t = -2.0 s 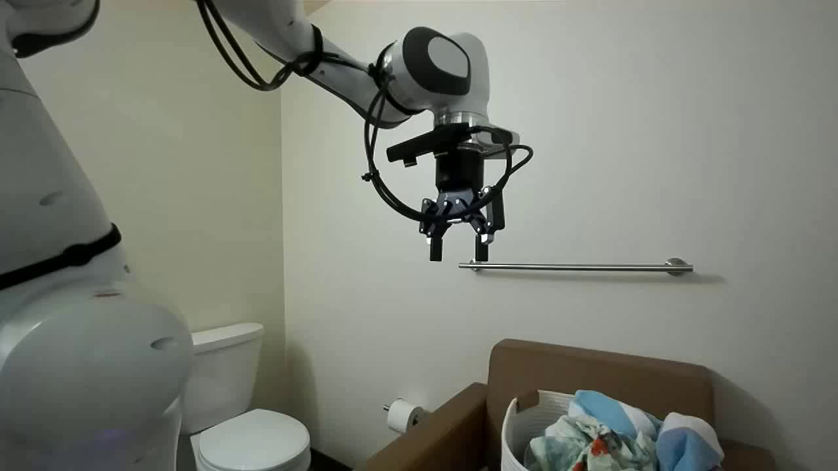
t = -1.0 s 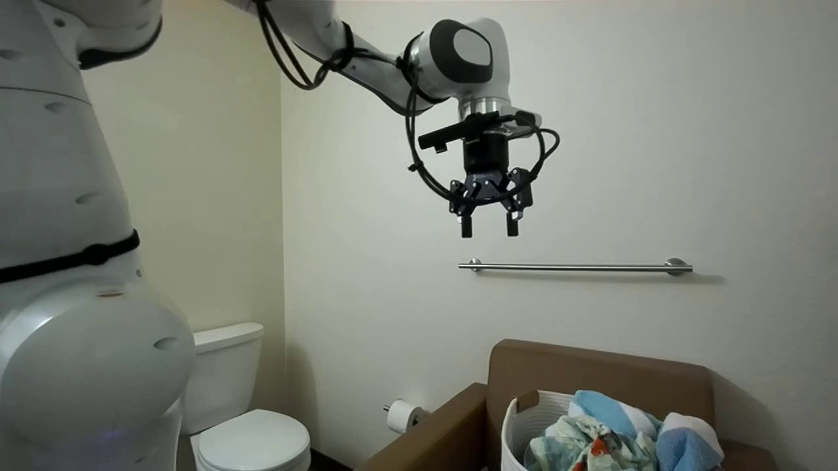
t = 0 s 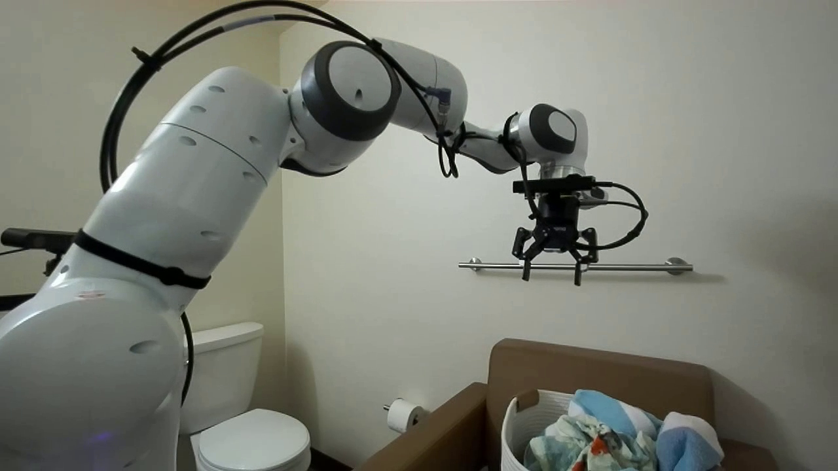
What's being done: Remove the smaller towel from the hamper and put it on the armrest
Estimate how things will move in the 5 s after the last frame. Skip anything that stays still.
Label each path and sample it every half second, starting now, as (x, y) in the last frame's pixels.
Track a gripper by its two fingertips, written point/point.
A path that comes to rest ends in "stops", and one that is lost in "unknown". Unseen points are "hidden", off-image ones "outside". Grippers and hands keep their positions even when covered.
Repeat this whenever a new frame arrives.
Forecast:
gripper: (576, 285)/(528, 281) (579, 284)/(532, 281) (621, 351)/(568, 340) (682, 435)/(615, 413) (704, 453)/(631, 430) (688, 454)/(628, 445) (666, 460)/(617, 465) (659, 446)/(617, 460) (618, 386)/(585, 405) (557, 329)/(525, 338) (536, 326)/(500, 327)

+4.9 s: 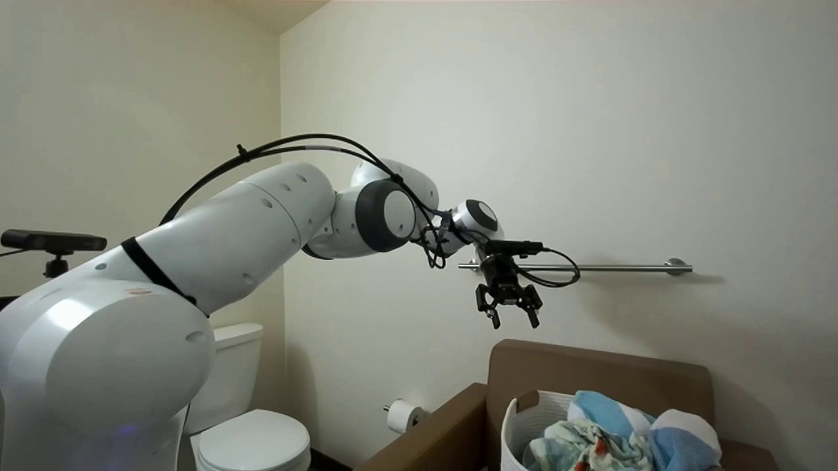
small green patterned towel: (589, 450) (589, 450) (589, 450) (588, 450) (585, 448) (575, 442) (565, 436) (547, 425) (519, 403) (474, 378) (448, 379)
blue and white striped towel: (647, 434) (647, 434) (647, 434) (647, 434) (646, 434) (642, 434) (637, 433) (632, 434) (629, 434) (621, 435) (618, 436)
gripper: (536, 325)/(500, 326) (537, 326)/(501, 328) (583, 358)/(549, 364) (605, 426)/(575, 428) (600, 442)/(577, 443) (591, 451)/(582, 451) (572, 441)/(567, 441) (511, 385)/(506, 385) (467, 339)/(462, 339) (436, 311)/(431, 312) (399, 308)/(394, 309)

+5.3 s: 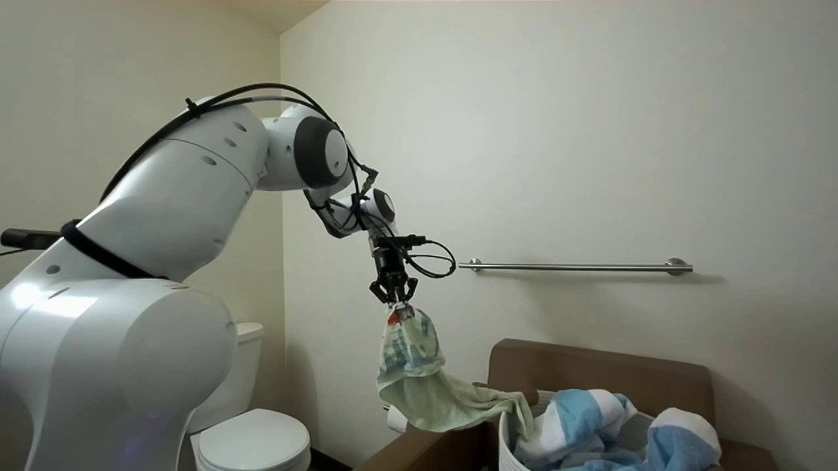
small green patterned towel: (435, 385) (435, 407) (435, 407) (432, 402) (400, 378) (338, 351) (377, 340) (395, 337) (410, 341) (422, 350) (429, 366)
gripper: (405, 315)/(399, 316) (398, 347)/(393, 347) (391, 354)/(387, 355) (386, 350)/(382, 350) (358, 319)/(354, 320) (349, 275)/(344, 276) (381, 274)/(375, 274) (403, 269)/(398, 270) (419, 258)/(414, 258) (427, 264)/(422, 264) (436, 292)/(431, 292)

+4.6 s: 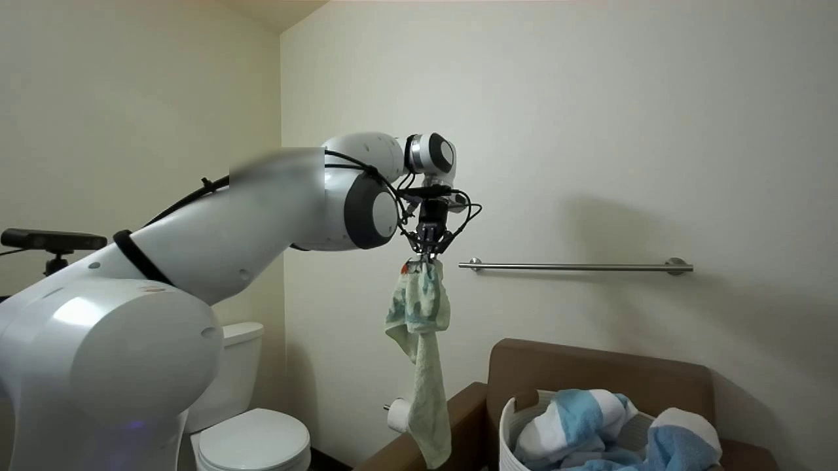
small green patterned towel: (422, 353) (431, 370) (423, 383) (410, 401) (396, 408) (392, 406) (406, 399) (435, 405) (441, 413) (438, 421) (435, 430)
gripper: (428, 270)/(423, 270) (438, 293)/(433, 293) (430, 309)/(425, 309) (410, 343)/(405, 343) (383, 360)/(377, 361) (386, 363)/(380, 364) (405, 344)/(399, 344) (441, 349)/(438, 349) (429, 366)/(427, 365) (429, 372)/(427, 370) (408, 404)/(408, 403)

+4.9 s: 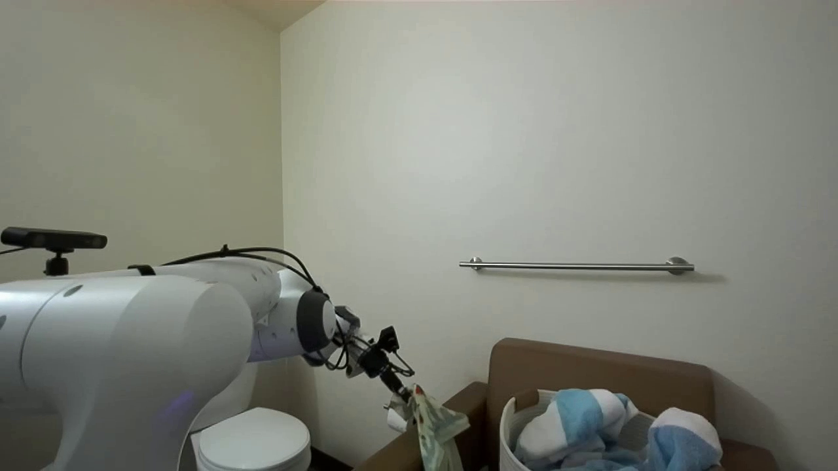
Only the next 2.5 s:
gripper: (411, 401)/(411, 400) (399, 410)/(400, 408) (388, 412)/(394, 407) (381, 412)/(394, 400) (379, 391)/(392, 378) (384, 362)/(397, 352)

